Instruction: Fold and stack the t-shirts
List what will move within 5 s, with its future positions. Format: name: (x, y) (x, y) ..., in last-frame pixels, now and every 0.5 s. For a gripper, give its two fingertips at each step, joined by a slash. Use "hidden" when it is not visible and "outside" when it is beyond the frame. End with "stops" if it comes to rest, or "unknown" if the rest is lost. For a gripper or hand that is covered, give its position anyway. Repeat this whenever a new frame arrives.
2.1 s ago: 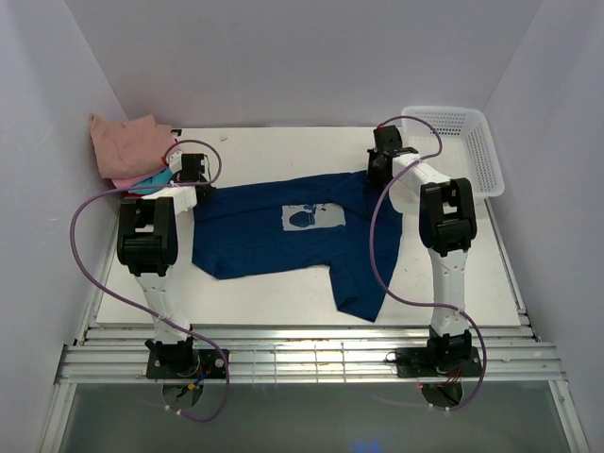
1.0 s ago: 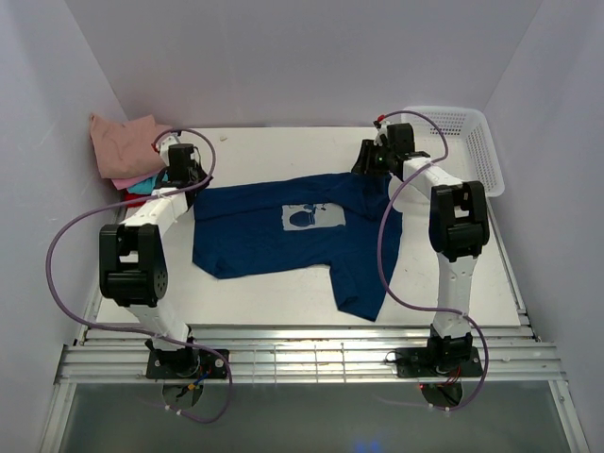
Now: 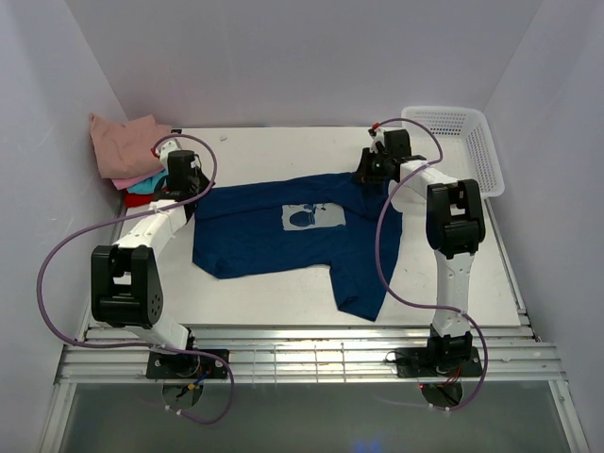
robot's left gripper: (205, 183)/(205, 183) (206, 187)/(206, 187) (208, 187)/(208, 187) (221, 187)/(221, 187) (248, 198)/(248, 198) (247, 199)/(247, 199) (245, 199)/(245, 199) (245, 201)/(245, 201) (244, 202)/(244, 202) (215, 202)/(215, 202) (211, 201)/(211, 201)
robot's right gripper: (353, 180)/(354, 180) (348, 188)/(348, 188) (335, 221)/(335, 221) (333, 217)/(344, 215) (348, 200)/(360, 199) (355, 194)/(366, 192) (356, 199)/(356, 199) (371, 209)/(371, 209) (365, 240)/(378, 239) (367, 181)/(367, 181) (381, 182)/(381, 182)

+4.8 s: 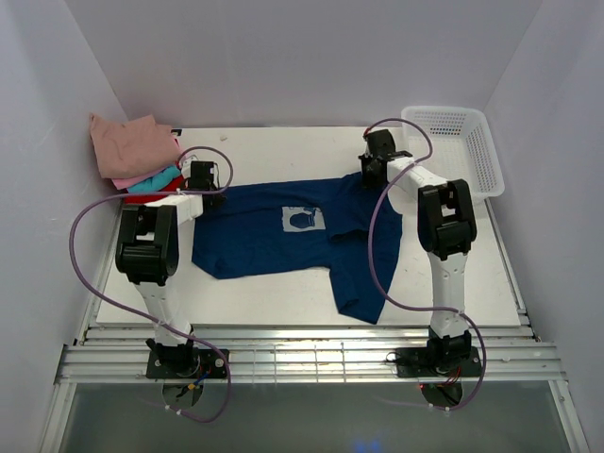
navy blue t-shirt: (304, 236) (304, 233) (305, 218) (305, 217) stops
robot's left gripper: (214, 203)/(214, 203) (208, 200)/(208, 200) (211, 187)/(211, 187) (203, 173)/(213, 167) (200, 209)/(214, 201) (199, 257)/(213, 250) (201, 245)/(214, 238) (207, 237)/(219, 230) (208, 237)/(220, 231) (211, 237)/(211, 237) (196, 231)/(196, 231)
robot's right gripper: (368, 187)/(368, 187) (386, 181)/(386, 181) (385, 170)/(385, 170) (390, 146)/(397, 146) (358, 188)/(369, 186) (358, 265)/(369, 263) (362, 289)/(374, 287) (367, 294)/(378, 293) (371, 295)/(371, 295) (372, 296)/(372, 296) (374, 282)/(374, 282)

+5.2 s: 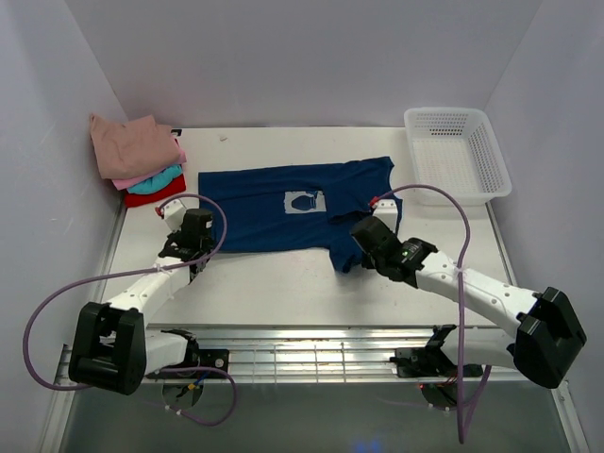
navy blue t-shirt: (303, 210) (301, 209) (300, 214) (298, 213) (297, 203) (298, 197) (297, 196) (296, 194) stops
robot's left gripper: (198, 240)/(198, 240) (196, 245)/(196, 245) (195, 255)/(195, 255) (198, 245)/(198, 245) (193, 215)/(193, 215) (202, 210)/(202, 210) (200, 201)/(200, 201) (198, 199)/(198, 199) (196, 188)/(196, 188) (180, 187)/(198, 171) (235, 186)/(235, 186)
robot's right gripper: (371, 253)/(371, 253) (379, 228)/(379, 228) (390, 270)/(390, 270) (384, 239)/(384, 239) (380, 171)/(380, 171) (380, 158)/(380, 158) (378, 165)/(378, 165) (380, 167)/(380, 167) (382, 166)/(382, 166) (380, 169)/(396, 167) (365, 165)/(365, 165)

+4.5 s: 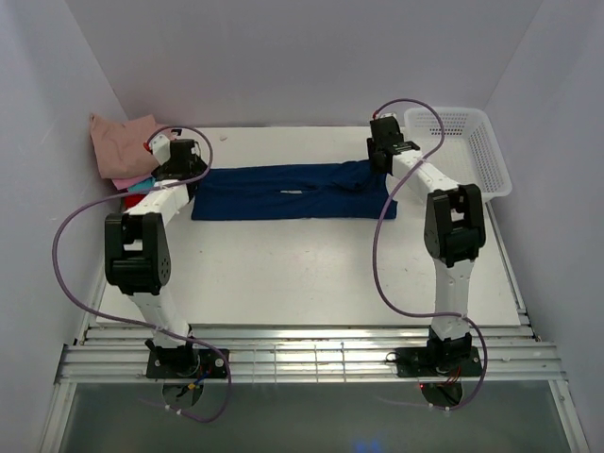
navy blue t-shirt: (294, 192) (294, 192) (294, 192) (295, 192) (299, 195) (314, 208) (314, 236) (304, 248) (299, 244) (301, 245) (303, 246)
robot's left gripper: (180, 185)/(198, 169) (236, 191)/(236, 191) (244, 200)/(244, 200) (243, 201)/(243, 201) (247, 209)/(247, 209) (287, 232)/(287, 232) (286, 268)/(286, 268) (272, 282)/(272, 282) (279, 281)/(279, 281) (309, 283)/(309, 283) (336, 253)/(336, 253)
robot's right gripper: (381, 168)/(396, 166) (362, 169)/(362, 169) (350, 187)/(350, 187) (350, 194)/(350, 194) (351, 157)/(351, 157) (366, 167)/(366, 167) (369, 178)/(369, 178) (360, 204)/(360, 204) (341, 186)/(341, 186) (325, 173)/(326, 173) (338, 154)/(339, 154)

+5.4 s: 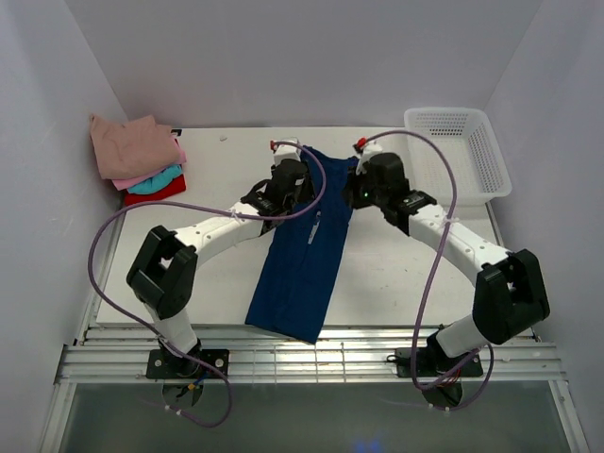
robot's left gripper: (299, 187)/(314, 186) (304, 184)/(327, 187) (303, 175)/(324, 178) (295, 175)/(309, 177) (293, 177)/(309, 177) (302, 173)/(316, 172) (308, 169)/(321, 169) (308, 178)/(318, 178) (309, 177)/(309, 177) (295, 190)/(295, 190) (285, 187)/(285, 187)
robot's right gripper: (342, 194)/(342, 193) (329, 255)/(329, 255) (319, 264)/(319, 264) stops

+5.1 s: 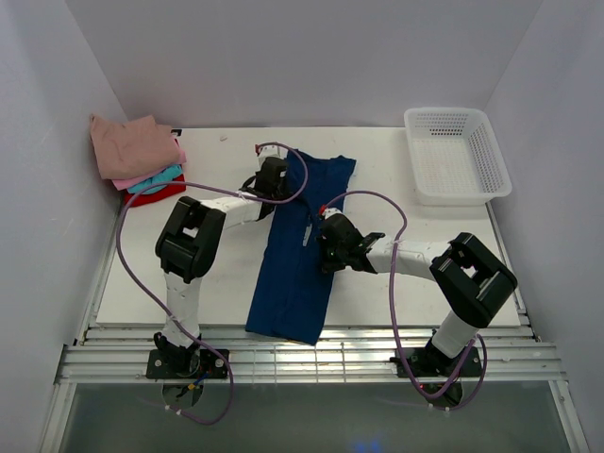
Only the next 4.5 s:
navy blue t-shirt: (301, 247) (300, 247) (300, 248) (299, 248) (302, 246) (305, 242) (311, 234) (312, 223) (310, 218) (310, 218)
robot's left gripper: (281, 187)/(282, 187) (264, 200)/(282, 196) (286, 156)/(286, 156) (294, 170)/(294, 170) (289, 173)/(289, 173) (293, 178)/(293, 178) (292, 178)/(292, 178) (289, 164)/(289, 164) (279, 154)/(288, 152) (247, 178)/(268, 171)
robot's right gripper: (320, 266)/(320, 266) (320, 266)/(320, 266) (323, 236)/(323, 236) (329, 189)/(329, 189) (333, 188)/(333, 188) (339, 188)/(339, 188) (338, 179)/(338, 179) (333, 169)/(333, 169) (340, 155)/(344, 155) (327, 195)/(342, 190)

